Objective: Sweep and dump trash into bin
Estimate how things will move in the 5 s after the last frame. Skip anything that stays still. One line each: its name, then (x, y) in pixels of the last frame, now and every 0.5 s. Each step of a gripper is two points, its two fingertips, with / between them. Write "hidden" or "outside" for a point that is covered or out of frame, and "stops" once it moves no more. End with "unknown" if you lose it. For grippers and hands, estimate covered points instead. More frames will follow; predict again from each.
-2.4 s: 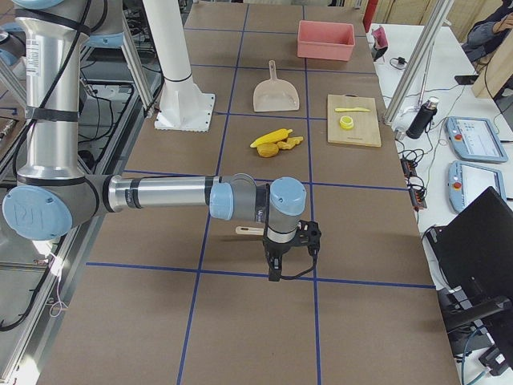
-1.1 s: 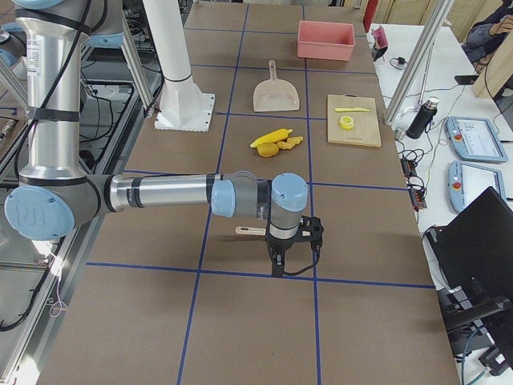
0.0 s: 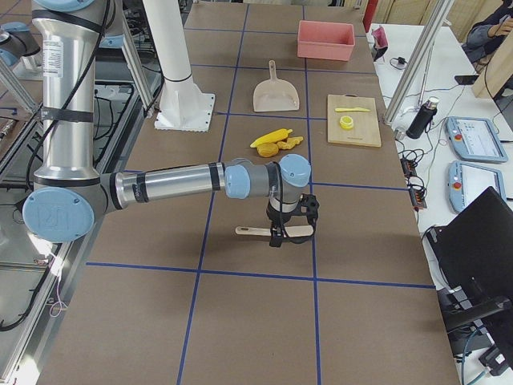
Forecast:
beige hand brush: (274, 232) (274, 232) (274, 232) (274, 232) (282, 226) (291, 221) (297, 212) (300, 206) (299, 195) (294, 172) (289, 155)
robot's left gripper: outside/(281, 1) outside outside outside outside/(299, 3) (299, 12)/(292, 18) (295, 31)/(284, 37) (289, 46)/(274, 51) (288, 57)/(272, 60) (281, 69)/(265, 70) (278, 72)/(262, 73)
robot's right gripper: (272, 220)/(272, 244) (260, 214)/(260, 236) (249, 220)/(249, 241) (244, 224)/(244, 245) (244, 233)/(244, 239) (254, 226)/(254, 232) (269, 211)/(269, 217) (266, 206)/(266, 212) (272, 196)/(272, 202) (267, 173)/(268, 179) (258, 150)/(259, 156)

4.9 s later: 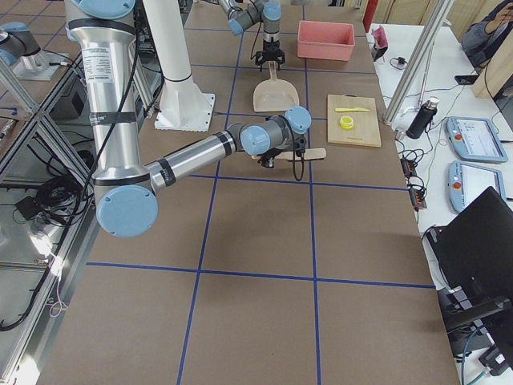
beige hand brush: (290, 155) (285, 157) (280, 160) (275, 160) (269, 157) (263, 154) (258, 153) (256, 150) (257, 142) (257, 135) (257, 126)
beige dustpan: (276, 91) (276, 91) (276, 91) (276, 92) (277, 97) (278, 101) (280, 106) (281, 110) (279, 111) stops
yellow toy corn cob: hidden hidden hidden (271, 137) (272, 137) (272, 136) (273, 136) (272, 134) (269, 130) (267, 125) (266, 119)
robot's left gripper: (278, 72)/(262, 73) (279, 75)/(263, 76) (278, 76)/(264, 77) (273, 78)/(267, 78) (269, 79)/(268, 79) (272, 84)/(272, 84) (276, 91)/(276, 91) (277, 93)/(277, 93) (275, 95)/(275, 95) stops
robot's right gripper: (259, 155)/(259, 162) (254, 141)/(255, 147) (252, 150)/(252, 156) (248, 155)/(248, 161) (242, 147)/(242, 153) (237, 148)/(237, 154) (231, 151)/(230, 157) (229, 148)/(229, 154) (230, 139)/(230, 145) (232, 130)/(232, 136) (233, 121)/(232, 126)

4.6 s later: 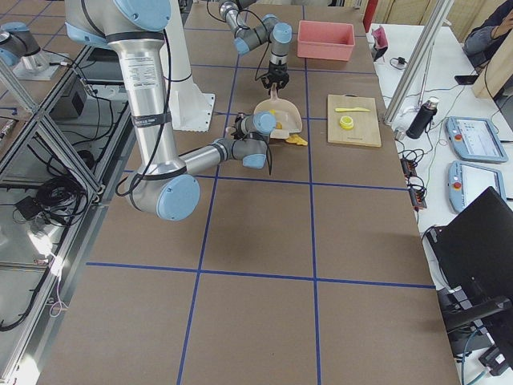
beige hand brush: (257, 133) (257, 124) (262, 127) (270, 139) (278, 150) (280, 149) (282, 146) (283, 143) (282, 135) (277, 130) (274, 125)
robot's right gripper: (233, 128)/(232, 134) (233, 118)/(232, 124) (236, 110)/(235, 115) (246, 116)/(245, 122) (251, 146)/(251, 152) (255, 151)/(255, 157) (260, 143)/(261, 149) (258, 143)/(258, 148) (258, 134)/(258, 139) (253, 127)/(253, 133) (249, 122)/(249, 127)

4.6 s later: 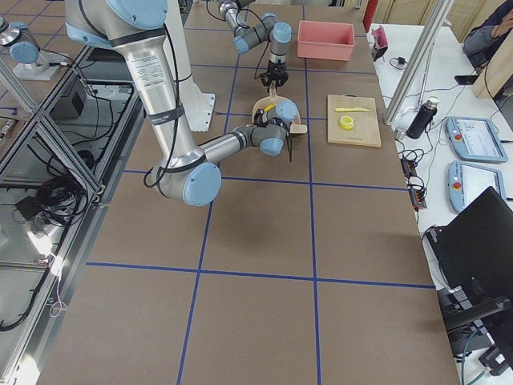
beige hand brush: (276, 128) (273, 124) (271, 121) (276, 123) (281, 126) (287, 129) (296, 132) (292, 132) (285, 129) (278, 125) (273, 122)
tan toy ginger root: hidden hidden (294, 128) hidden hidden hidden hidden hidden hidden hidden (287, 114)
robot's right gripper: (252, 126)/(252, 132) (248, 121)/(248, 126) (246, 117)/(246, 123) (247, 116)/(247, 121) (250, 118)/(250, 123) (261, 125)/(261, 131) (270, 131)/(271, 137) (267, 131)/(267, 137) (262, 129)/(262, 134) (254, 122)/(254, 127) (250, 118)/(249, 123)

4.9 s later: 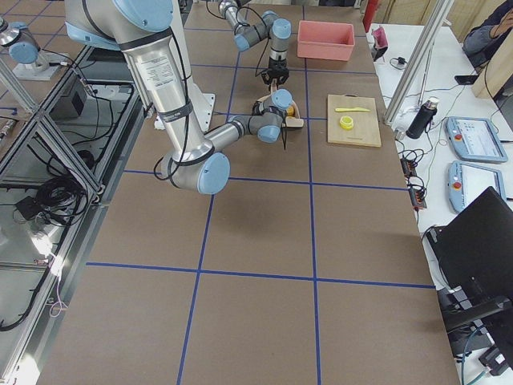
beige hand brush: (273, 122) (277, 120) (282, 118) (286, 118) (291, 119) (296, 121) (299, 138) (302, 158) (305, 177) (296, 191) (286, 203)
beige dustpan: (277, 108) (278, 106) (280, 103) (282, 100) (285, 98) (288, 95) (301, 86) (320, 64) (339, 31) hidden hidden
yellow toy corn cob: hidden hidden hidden hidden hidden hidden hidden (311, 69) (333, 37) hidden hidden
brown toy potato: (285, 108) hidden hidden hidden hidden hidden hidden (323, 60) (339, 27) hidden hidden
tan toy ginger root: (287, 114) hidden hidden hidden hidden hidden hidden (331, 65) (351, 29) hidden hidden
robot's left gripper: (274, 91)/(274, 91) (275, 91)/(275, 91) (276, 88)/(276, 88) (277, 85)/(277, 85) (277, 83)/(277, 83) (279, 83)/(279, 83) (286, 79)/(286, 79) (301, 58)/(301, 58) (314, 29)/(314, 29) (311, 7)/(311, 7) outside
robot's right gripper: (250, 118)/(249, 123) (252, 115)/(252, 121) (257, 114)/(257, 119) (260, 114)/(260, 119) (262, 111)/(262, 116) (268, 114)/(267, 120) (274, 126)/(272, 131) (268, 150)/(266, 156) (275, 170)/(274, 176) (275, 187)/(274, 194) (251, 195)/(249, 201)

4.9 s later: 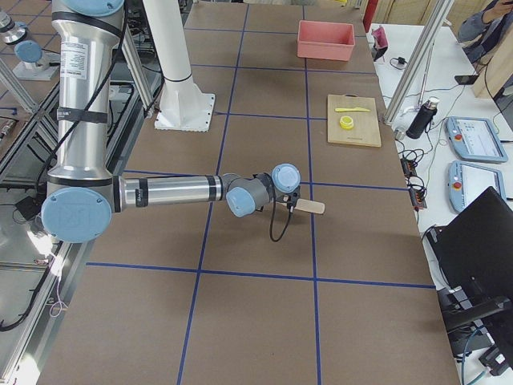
beige hand brush: (289, 203) (278, 203) (267, 202) (256, 202) (256, 202) (256, 202) (256, 202) (256, 202) (256, 202) hidden hidden
brown toy potato: hidden hidden hidden (311, 2) (310, 8) (313, 17) (318, 28) (321, 36) stops
tan toy ginger root: hidden hidden hidden (318, 5) (318, 13) (324, 23) (334, 33) (341, 42) stops
robot's left gripper: outside outside outside (287, 2)/(287, 2) (286, 4)/(286, 4) (288, 4)/(288, 4) (291, 2)/(291, 2) outside outside outside outside
robot's right gripper: (257, 193)/(255, 199) (235, 198)/(234, 204) (228, 194)/(227, 199) (227, 195)/(225, 200) (226, 195)/(225, 201) (228, 191)/(225, 204) (230, 188)/(225, 207) (235, 188)/(230, 208) (254, 192)/(249, 213) (271, 228)/(273, 253) (271, 246)/(275, 273)

